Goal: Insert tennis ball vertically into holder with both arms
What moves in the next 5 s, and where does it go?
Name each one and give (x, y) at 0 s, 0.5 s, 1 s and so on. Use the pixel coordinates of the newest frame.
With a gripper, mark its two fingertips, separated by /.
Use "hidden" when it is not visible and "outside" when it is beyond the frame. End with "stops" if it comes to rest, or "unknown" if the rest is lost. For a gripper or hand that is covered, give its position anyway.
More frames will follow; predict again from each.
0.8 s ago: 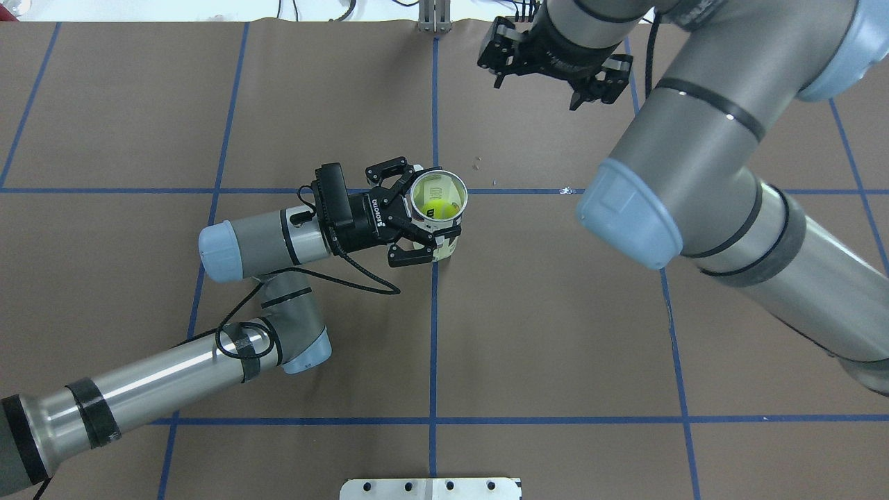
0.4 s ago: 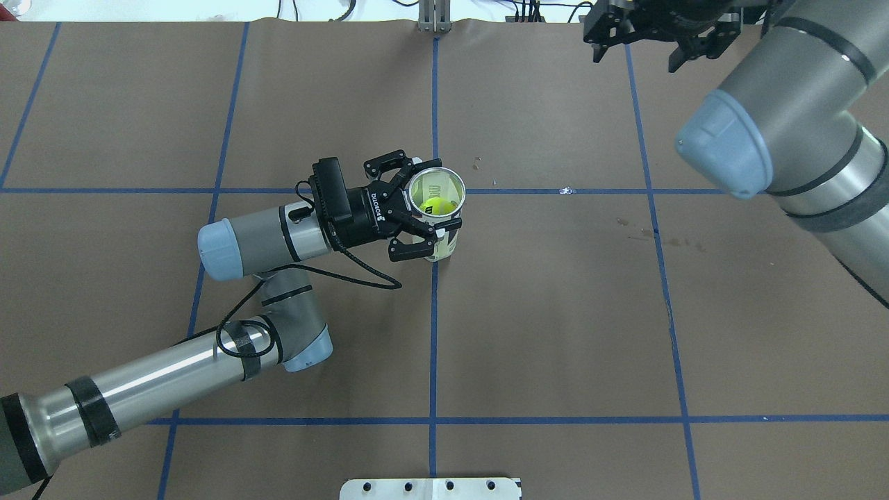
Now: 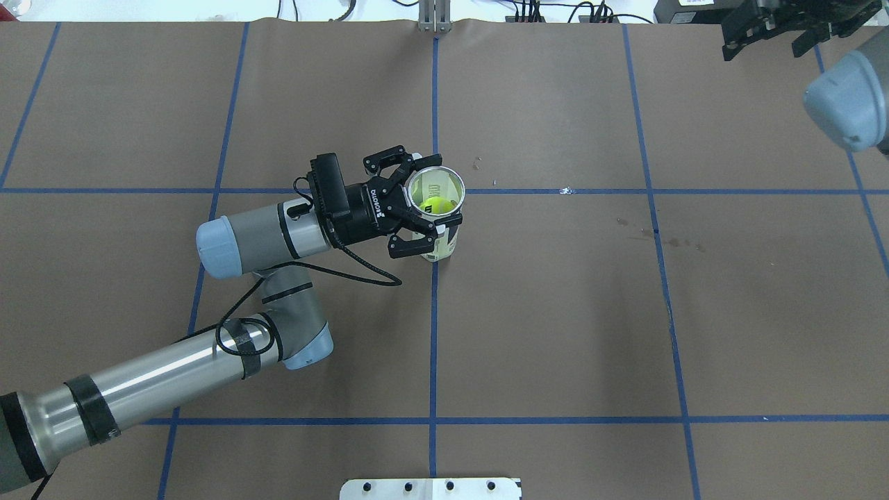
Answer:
robot's left gripper: (443, 161)/(462, 215) (446, 147)/(466, 203) (409, 87)/(432, 142) (305, 16)/(335, 67) outside/(249, 5) outside outside outside outside outside outside
robot's right gripper: (724, 56)/(788, 52) (781, 76)/(837, 69) (849, 105)/outside outside outside outside outside outside outside outside outside

